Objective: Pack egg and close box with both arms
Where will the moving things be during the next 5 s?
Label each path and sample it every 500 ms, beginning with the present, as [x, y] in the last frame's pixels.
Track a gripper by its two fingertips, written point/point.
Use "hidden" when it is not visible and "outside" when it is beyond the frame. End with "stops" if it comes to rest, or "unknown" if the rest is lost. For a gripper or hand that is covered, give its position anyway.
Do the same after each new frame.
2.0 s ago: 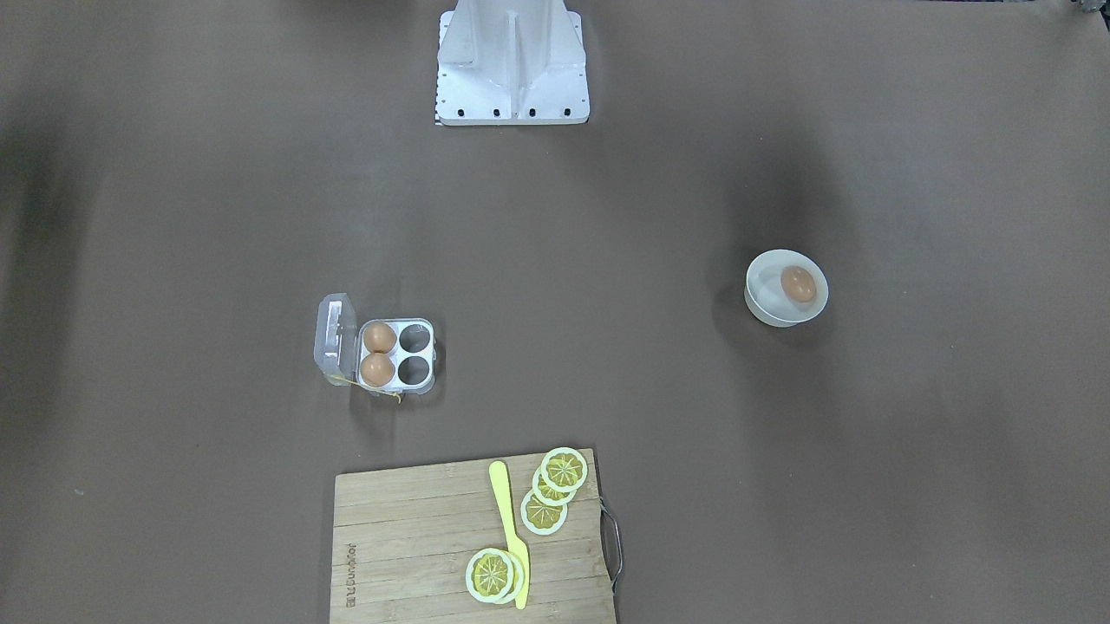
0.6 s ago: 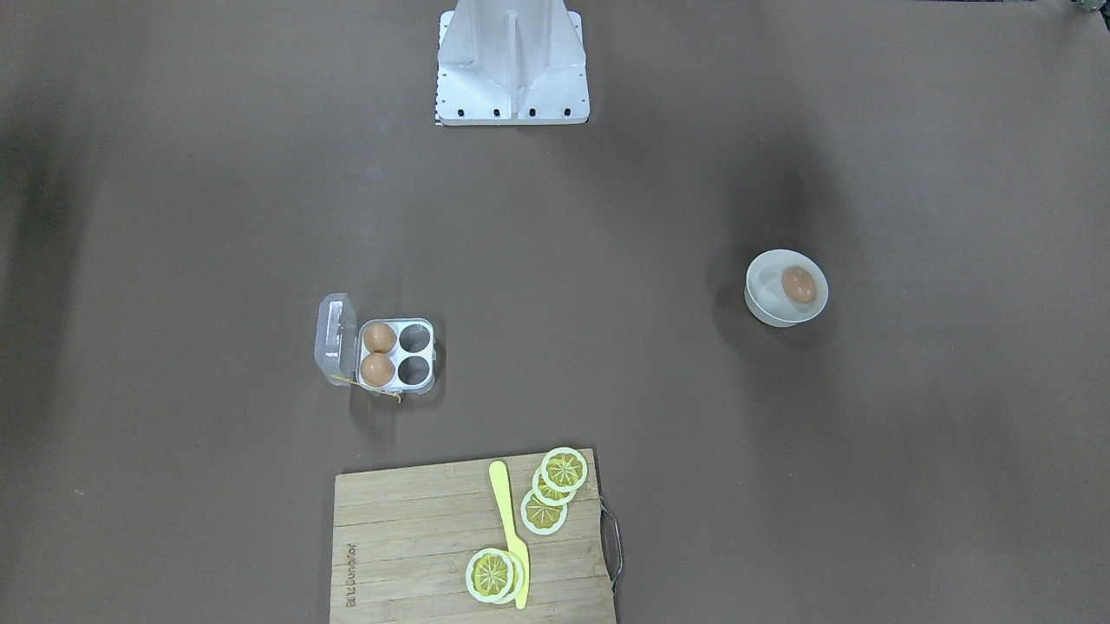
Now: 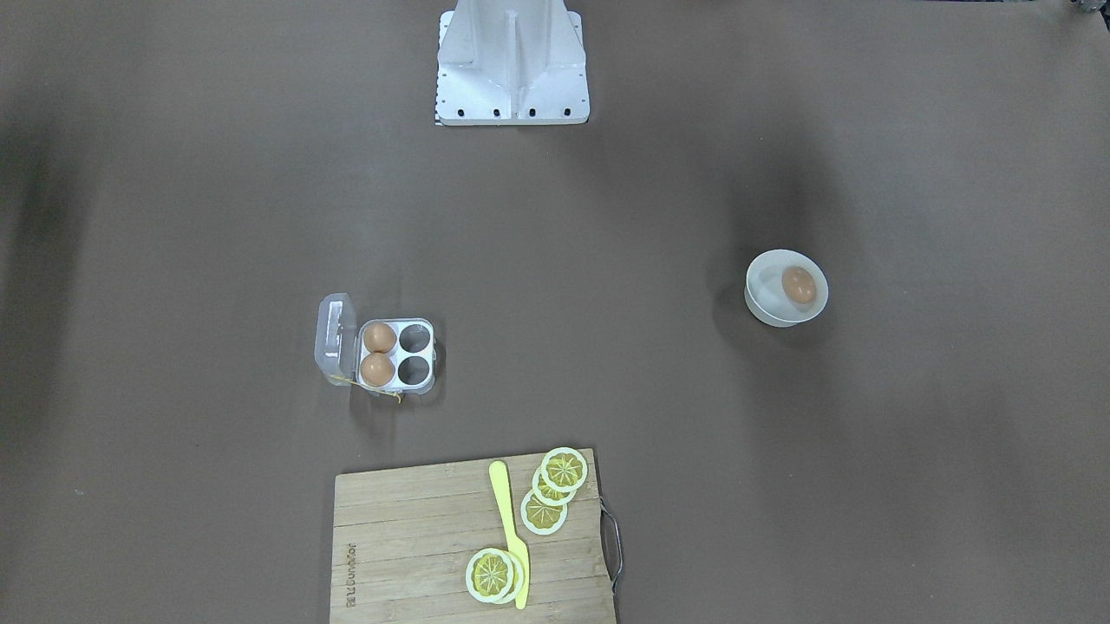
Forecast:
robot's left gripper: outside outside outside outside outside [1039, 307]/[963, 298] [898, 300]/[831, 300] [847, 294]/[784, 299] [831, 290]/[771, 296] [826, 291]/[775, 298] [817, 289]/[771, 296]

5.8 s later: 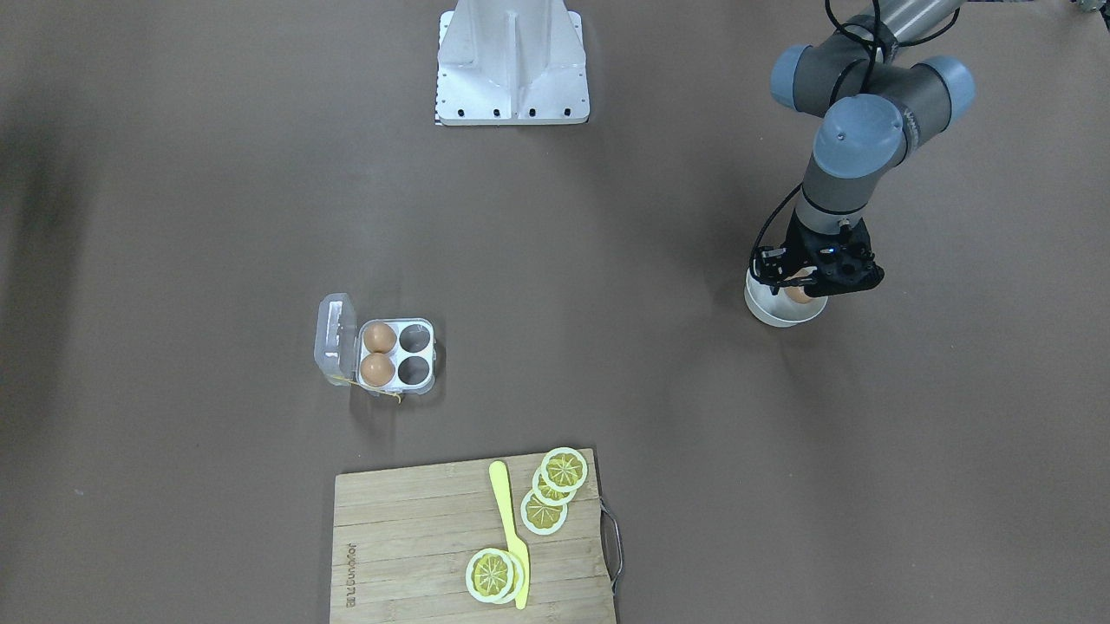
brown egg: [798, 284] [796, 284] [794, 284] [792, 284] [790, 284] [789, 280] [790, 264] [729, 264] [617, 277] [540, 296] [469, 315]
robot's left gripper: [820, 284]/[774, 291] [811, 282]/[766, 287] [810, 282]/[765, 288] [809, 283]/[766, 288] [806, 284]/[771, 289] [803, 284]/[773, 287] [811, 264]/[780, 267] [757, 266]/[725, 267] [630, 281]/[599, 281] [535, 307]/[504, 305] [469, 329]/[437, 326]

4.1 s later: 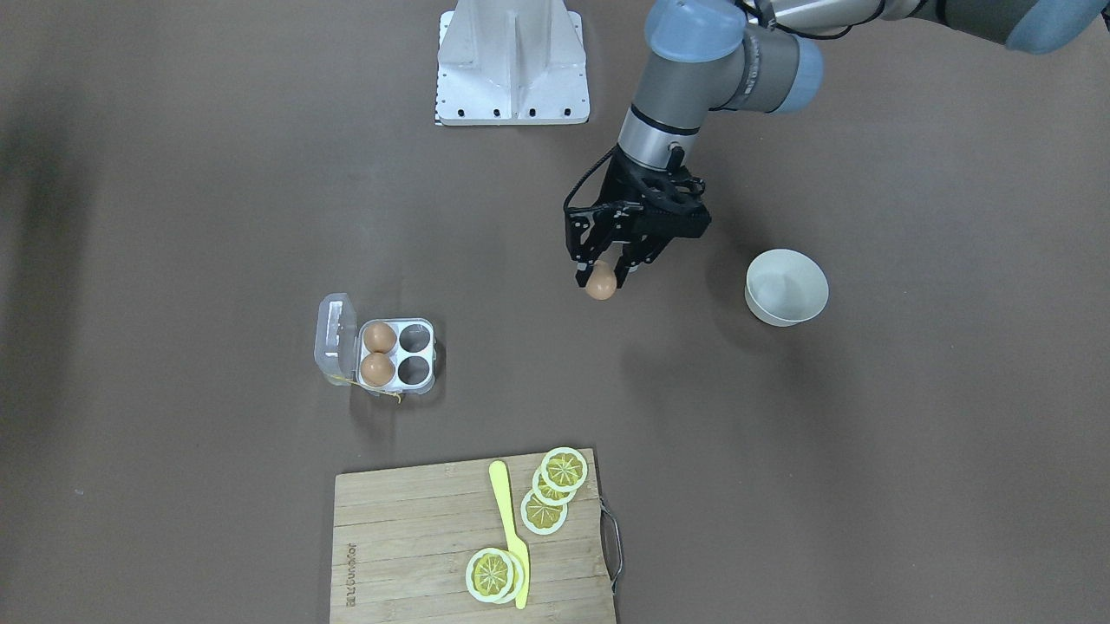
brown egg: [602, 279] [530, 298] [459, 317] [414, 332] [399, 342] [406, 344] [412, 346] [412, 358] [409, 369] stops
robot's left gripper: [615, 285]/[583, 284] [527, 309]/[496, 307] [462, 330]/[430, 327] [420, 336]/[386, 332] [415, 346]/[380, 343] [425, 350]/[391, 348] [431, 351]/[397, 349] [443, 345]/[384, 341] [440, 339]/[373, 332] [507, 329]/[437, 322] [663, 317]/[593, 311]

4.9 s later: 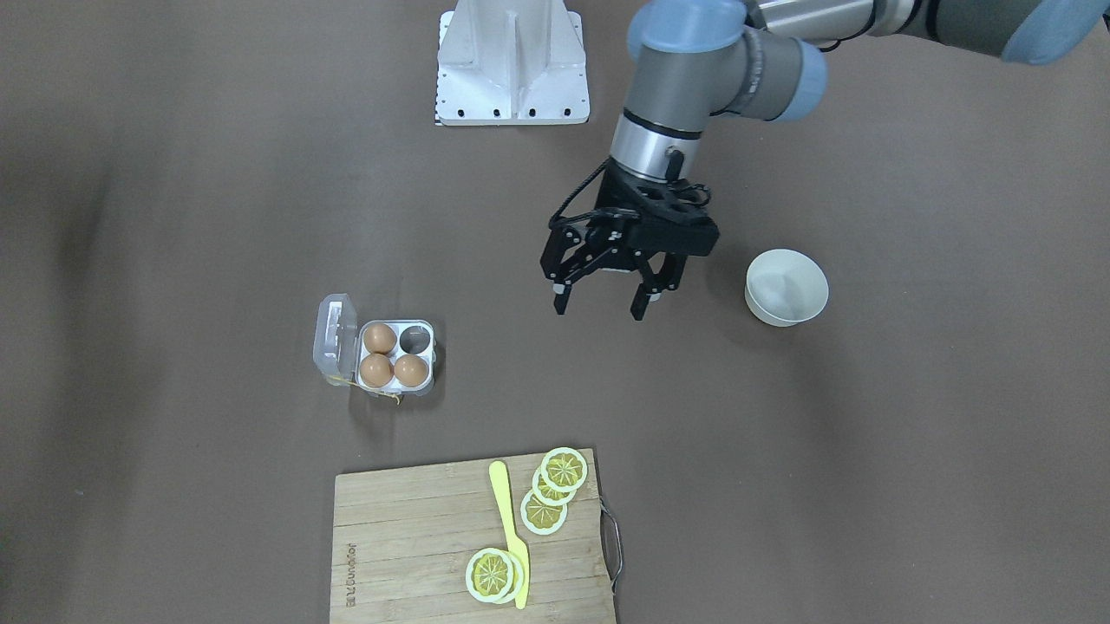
robot's left gripper: [634, 317]/[563, 311] [762, 322]/[691, 317] [807, 325]/[734, 320] [814, 325]/[741, 319] [817, 326]/[744, 321] [827, 330]/[754, 326] [855, 328]/[783, 325] [970, 315]/[894, 311] [1104, 303]/[1025, 296] outside outside
robot's right gripper: outside [107, 300]/[86, 303] [184, 323]/[184, 323] [270, 331]/[270, 331] [326, 338]/[326, 338] [399, 339]/[399, 339] [438, 319]/[438, 319] [441, 309]/[396, 314] [245, 346]/[164, 352] [13, 333]/outside outside

